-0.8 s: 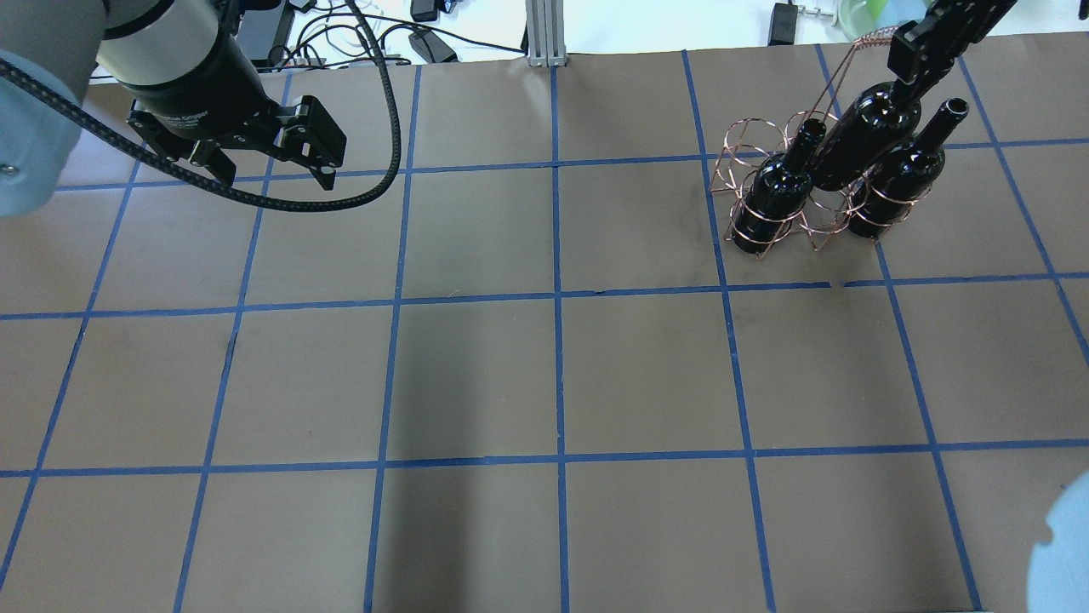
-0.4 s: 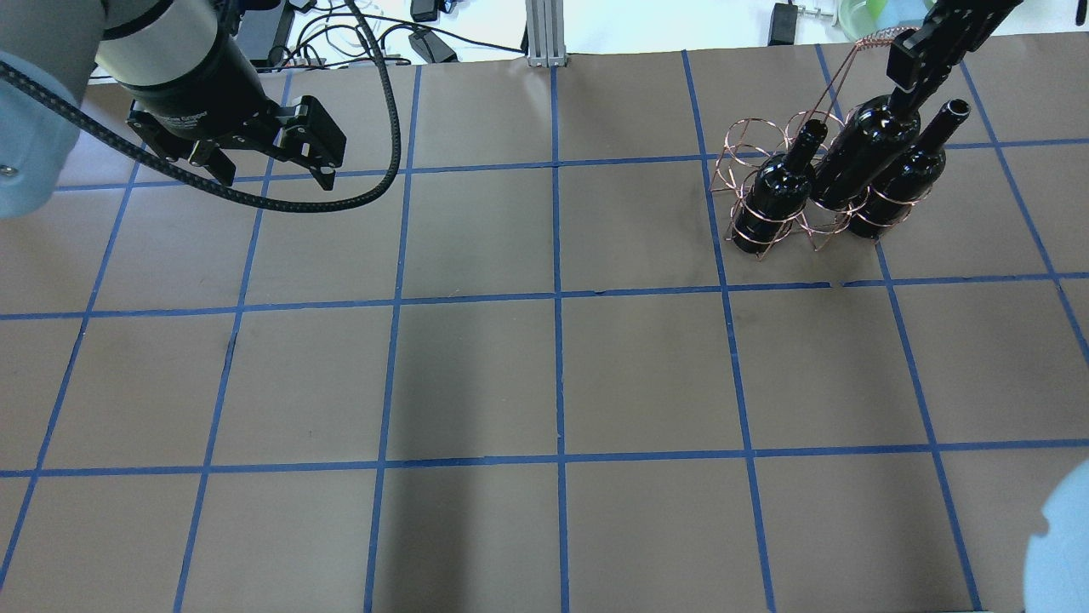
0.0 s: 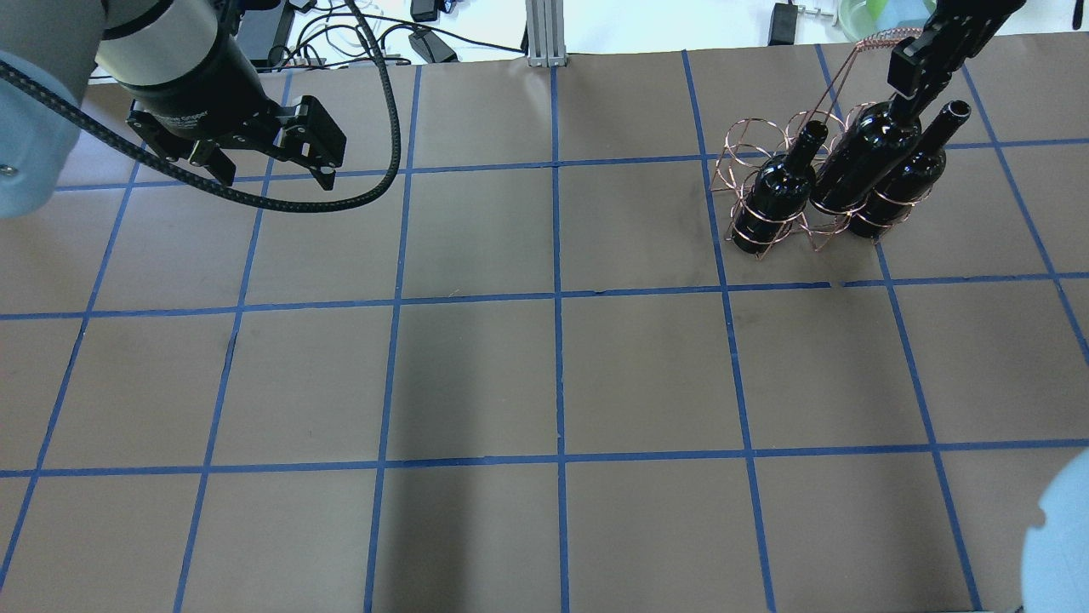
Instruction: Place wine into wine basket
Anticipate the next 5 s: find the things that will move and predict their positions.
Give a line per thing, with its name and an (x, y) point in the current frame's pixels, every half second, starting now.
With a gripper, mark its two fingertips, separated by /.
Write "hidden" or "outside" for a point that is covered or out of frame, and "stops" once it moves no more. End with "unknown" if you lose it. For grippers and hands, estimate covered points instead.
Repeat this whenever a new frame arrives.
dark wine bottle: (863, 155) (860, 163) (857, 169) (854, 175) (849, 180) stops
robot's right gripper: (905, 104)/(927, 91) (902, 114)/(923, 101) (897, 125)/(916, 112) (902, 132)/(920, 118) (893, 139)/(910, 126) (889, 148)/(905, 135) (889, 153)/(907, 139) (883, 157)/(924, 123) (923, 115)/(996, 72) (894, 86)/(989, 73) (882, 108)/(986, 112)

